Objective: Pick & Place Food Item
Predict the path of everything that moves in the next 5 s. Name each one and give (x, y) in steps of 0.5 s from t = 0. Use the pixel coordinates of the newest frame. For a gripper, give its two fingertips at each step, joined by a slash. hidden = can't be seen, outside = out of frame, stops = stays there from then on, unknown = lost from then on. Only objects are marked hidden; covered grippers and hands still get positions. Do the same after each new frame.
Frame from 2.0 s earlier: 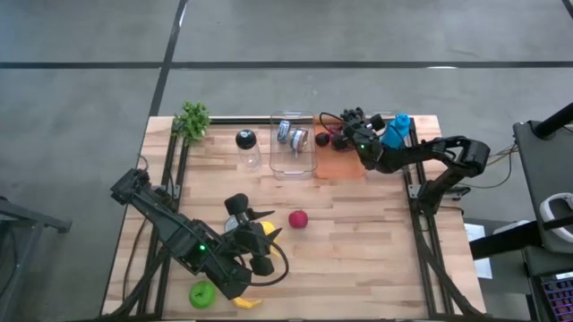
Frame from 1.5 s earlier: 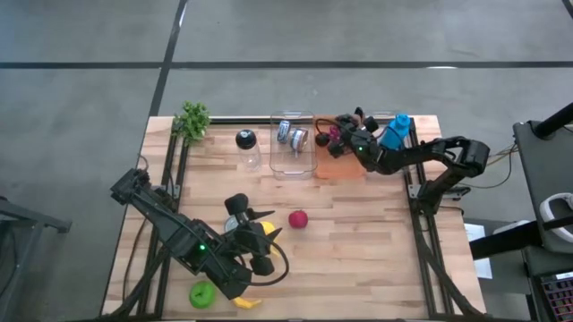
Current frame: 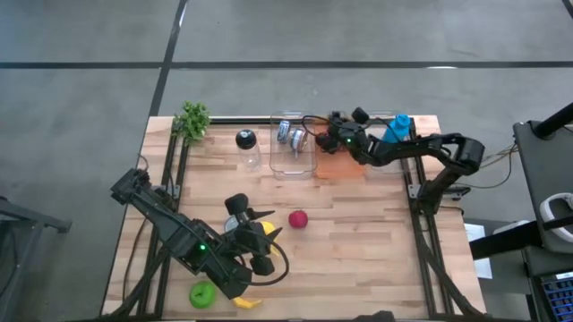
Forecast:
robot's left gripper: (275, 210)/(282, 226) (275, 210)/(282, 226) (275, 210)/(282, 226) (275, 209)/(282, 225) (266, 195)/(274, 211) (250, 156)/(260, 167) (238, 126)/(249, 134) (241, 131)/(250, 139) stops
robot's right gripper: (334, 119)/(334, 119) (332, 122)/(332, 122) (330, 123)/(333, 120) (331, 125)/(337, 119) (336, 138)/(342, 131) (332, 174)/(334, 166) (331, 185)/(332, 178) (331, 181)/(332, 171) stops

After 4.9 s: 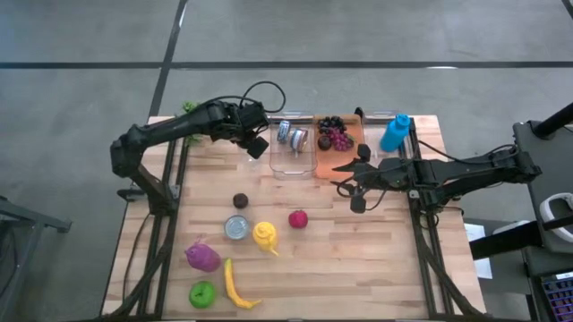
clear bottle with black cap: (249, 150) (249, 150) (251, 148) (257, 150) (273, 164) (297, 182) (307, 199) (311, 217) (314, 228) stops
robot's left gripper: (244, 133)/(248, 137) (243, 134)/(247, 137) (242, 130)/(246, 133) (250, 128)/(253, 132) (257, 140)/(260, 144) (287, 160)/(290, 165) (310, 175)/(312, 180) (319, 201)/(319, 206) (319, 213)/(318, 218) (320, 211)/(318, 222) (320, 207)/(318, 222)
robot's right gripper: (331, 182)/(332, 171) (331, 182)/(332, 171) (331, 182)/(332, 171) (344, 176)/(346, 165) stops

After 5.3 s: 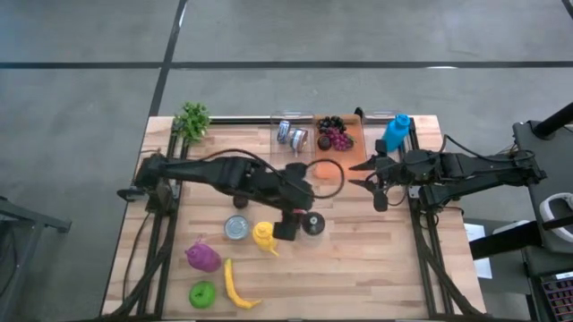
clear bottle with black cap: (312, 231) (312, 231) (312, 231) (312, 231) (312, 231) (312, 231) (312, 230) (315, 222) (327, 190) (344, 162) (362, 134)
robot's left gripper: (313, 201)/(311, 215) (282, 199)/(281, 213) (264, 203)/(264, 216) stops
robot's right gripper: (349, 181)/(349, 171) (344, 193)/(343, 187) (326, 212)/(324, 201) (317, 237)/(311, 225) (314, 236)/(309, 225) (313, 230)/(309, 221) (313, 228)/(311, 224) (318, 224)/(316, 220) (335, 180)/(335, 175) (362, 123)/(365, 120) (380, 96)/(384, 95)

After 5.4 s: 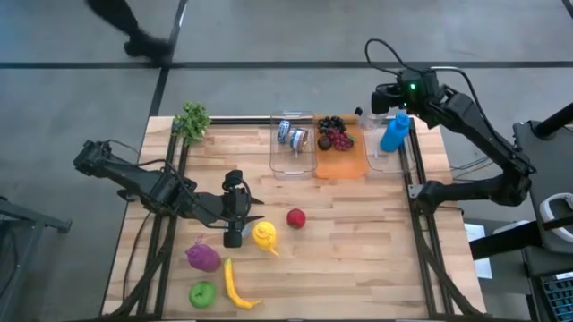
clear bottle with black cap: (376, 112) (378, 113) (378, 115) (377, 122) (376, 126) stops
robot's right gripper: (387, 89)/(391, 88) (391, 91)/(395, 91) (383, 95)/(387, 94) (381, 102)/(385, 101) (381, 105)/(385, 105) (379, 105)/(387, 104) (383, 104)/(394, 102) (379, 114)/(387, 110) (354, 143)/(355, 142) (330, 182)/(330, 182) (318, 202)/(318, 202)

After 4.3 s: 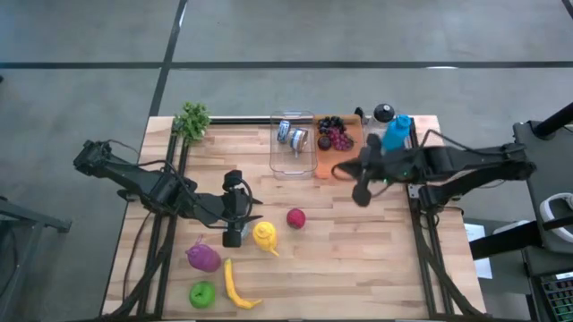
yellow mustard bottle: (264, 236) (264, 236) (264, 236) (264, 236) (264, 236) (264, 236) (268, 237) (275, 239) (289, 243) (303, 247) (311, 248)
robot's left gripper: (263, 203)/(263, 215) (258, 203)/(258, 214) (256, 203)/(257, 214) (252, 215)/(251, 225) (252, 220)/(252, 230) (254, 222)/(253, 231) (257, 225)/(256, 234) (257, 228)/(256, 236) (272, 235)/(270, 243) (290, 240)/(288, 248) (297, 240)/(296, 248)
robot's right gripper: (337, 167)/(337, 167) (322, 196)/(322, 196) (315, 208)/(315, 208) (308, 218)/(308, 218) (306, 220)/(306, 220) (306, 220)/(306, 220) (306, 220)/(306, 220) (306, 220)/(306, 220) (306, 220)/(306, 220) (312, 225)/(312, 225) (321, 234)/(321, 234)

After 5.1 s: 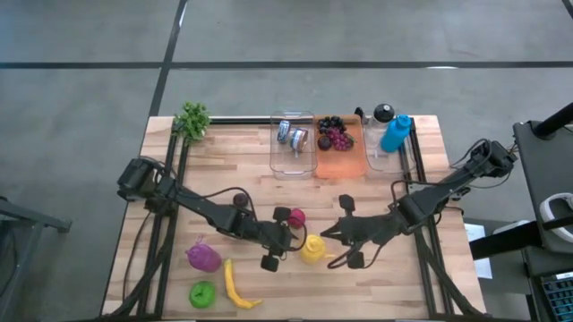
yellow mustard bottle: (312, 249) (312, 249) (312, 249) (312, 249) (312, 249) (315, 246) (317, 243) (332, 213) (352, 177) (379, 151) (393, 146)
robot's right gripper: (321, 234)/(321, 234) (322, 242)/(321, 236) (319, 249)/(317, 238) (313, 250)/(311, 240) (312, 249)/(310, 239) (312, 246)/(311, 243) (316, 242)/(316, 239) (328, 217)/(328, 214) (358, 165)/(360, 162) (392, 133)/(394, 132) (406, 123)/(409, 122)

